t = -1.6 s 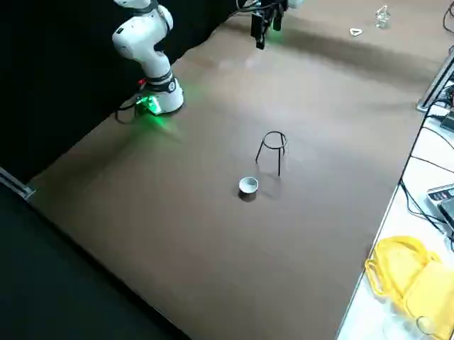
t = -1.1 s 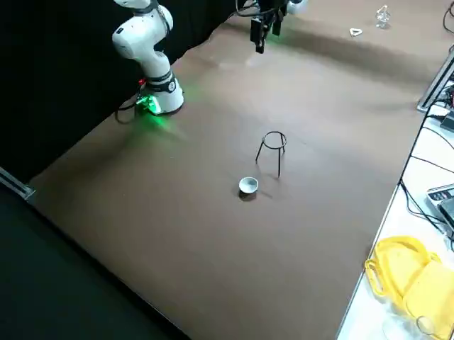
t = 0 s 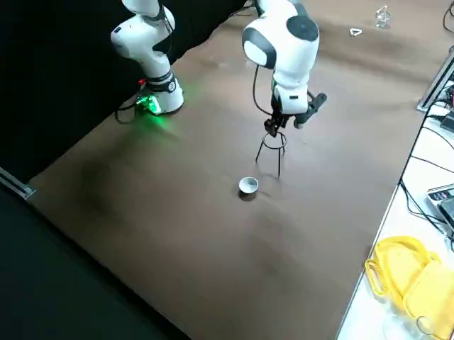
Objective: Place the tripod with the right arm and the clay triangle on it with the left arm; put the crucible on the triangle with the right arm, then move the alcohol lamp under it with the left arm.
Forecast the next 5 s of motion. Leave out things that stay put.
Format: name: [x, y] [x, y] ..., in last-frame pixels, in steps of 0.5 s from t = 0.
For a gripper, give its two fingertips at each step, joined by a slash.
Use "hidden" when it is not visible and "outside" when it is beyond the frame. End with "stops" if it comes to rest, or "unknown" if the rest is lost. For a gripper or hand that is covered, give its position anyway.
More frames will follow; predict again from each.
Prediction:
black metal tripod: [272, 152] [272, 152] [272, 152] [276, 152] [281, 152] [289, 131] [300, 103] [313, 80] [326, 56] [326, 58] [327, 61]
robot's left gripper: outside outside [368, 2]/outside [360, 19]/[364, 12] [357, 25]/[361, 18] [355, 29]/[358, 22] [355, 31]/[358, 24] [356, 29]/[357, 28] [361, 28]/[361, 27] [374, 18]/[374, 17] [384, 0]/outside
robot's right gripper: [274, 134]/[282, 126] [271, 146]/[278, 138] [270, 151]/[276, 142] [275, 151]/[279, 143] [276, 149]/[278, 147] [280, 145]/[281, 143] [297, 100]/[297, 99] [310, 58]/[311, 57] [320, 50]/[321, 49] [325, 57]/[326, 56] [322, 56]/[324, 56]

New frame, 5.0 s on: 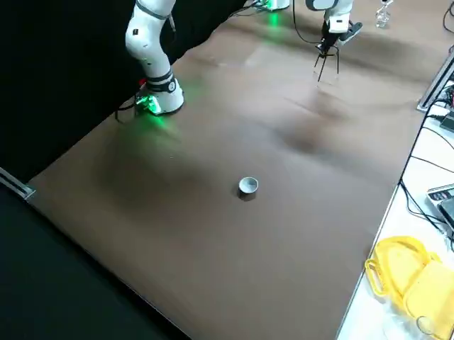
white clay triangle: hidden hidden [364, 6] hidden hidden hidden [326, 47] stops
robot's left gripper: [384, 0]/outside outside [373, 0]/outside [355, 12]/[355, 10] [343, 20]/[344, 19] [338, 34]/[338, 32] [326, 46]/[326, 45] [327, 49]/[328, 48] [329, 50]/[330, 46] [356, 25]/[355, 18] outside
robot's right gripper: [322, 56]/[324, 56] [322, 57]/[323, 56] [320, 60]/[322, 59] [320, 59]/[330, 51] [323, 64]/[333, 54] [306, 104]/[316, 92] [275, 152]/[283, 138] [260, 181]/[270, 168] [250, 190]/[258, 179] [244, 194]/[252, 183] [241, 195]/[247, 185]

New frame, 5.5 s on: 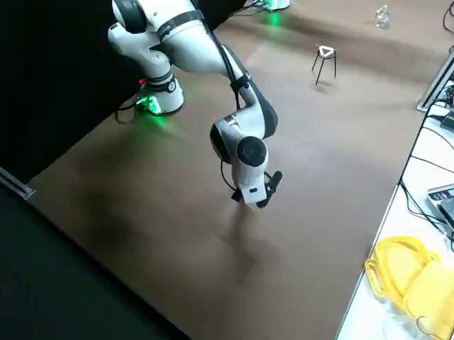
robot's left gripper: outside outside outside outside outside [385, 8]/[401, 8] [379, 13]/[395, 14] [375, 16]/[392, 17] [379, 18]/[396, 18] [379, 22]/[395, 23] [380, 24]/[395, 24]
robot's right gripper: [244, 190]/[244, 189] [260, 178]/[260, 177] [289, 105]/[289, 103] [304, 62]/[305, 61] [319, 42]/[320, 41] [326, 43]/[326, 42] [326, 45]/[327, 44] [324, 46]/[325, 45] [323, 49]/[324, 48] [322, 51]/[324, 48] [320, 53]/[329, 45]

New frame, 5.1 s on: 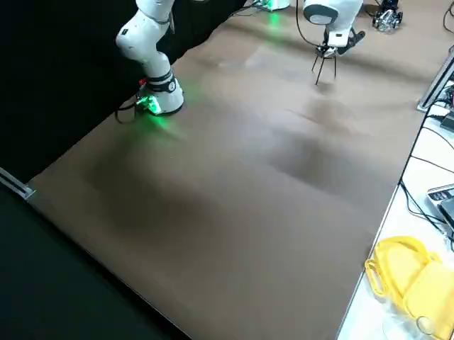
glass alcohol lamp: [386, 21] [376, 32] [364, 42] [353, 49] [346, 53] [340, 56] [334, 60] [330, 62] stops
robot's left gripper: [380, 25]/[394, 25] [372, 33]/[387, 35] [353, 47]/[367, 50] [345, 52]/[359, 56] [338, 57]/[352, 62] [333, 61]/[347, 66] [328, 63]/[342, 67] [324, 64]/[338, 68] [322, 64]/[335, 69] [322, 64]/[336, 69] [323, 63]/[339, 68]
robot's right gripper: [321, 55]/[331, 47] [324, 70]/[334, 58] [319, 79]/[328, 66] [316, 70]/[326, 55] [299, 55]/[311, 41] [283, 32]/[294, 18] [275, 32]/[286, 17] [273, 33]/[285, 18] [268, 33]/[281, 17] [265, 30]/[278, 13] [262, 28]/[276, 12]

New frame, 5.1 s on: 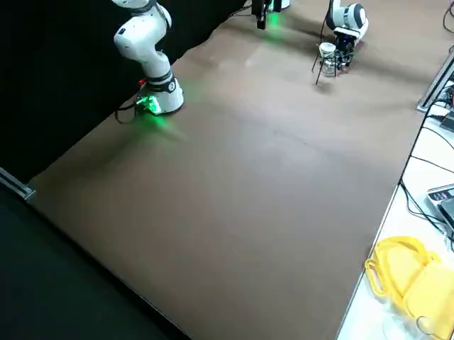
robot's left gripper: [323, 63]/[339, 68] [330, 62]/[346, 66] [336, 58]/[353, 62] [336, 60]/[347, 63] [331, 62]/[342, 65] [324, 64]/[335, 67] [321, 65]/[332, 69] [330, 62]/[345, 66] [356, 39]/[376, 41] [375, 19]/[394, 23] outside/[406, 1]
robot's right gripper: [262, 28]/[276, 12] [262, 29]/[276, 12] [262, 29]/[276, 13] [265, 28]/[278, 12] [266, 30]/[280, 14] [269, 31]/[283, 15] [270, 31]/[284, 15] [269, 31]/[284, 15] [269, 31]/[283, 15] [267, 32]/[282, 16] [277, 31]/[289, 13]

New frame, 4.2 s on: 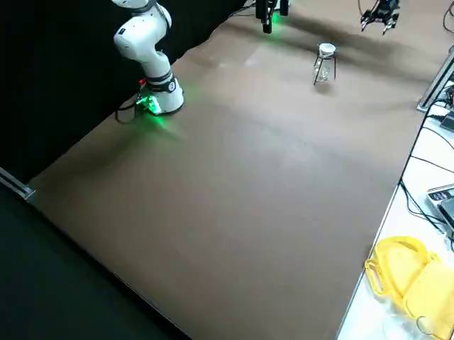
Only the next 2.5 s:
robot's left gripper: [365, 30]/[384, 33] [379, 10]/[399, 16] outside outside outside outside
robot's right gripper: [268, 32]/[283, 16] [267, 32]/[281, 16] [285, 32]/[295, 14] [285, 40]/[297, 23] [268, 36]/[283, 19] [267, 37]/[283, 20]

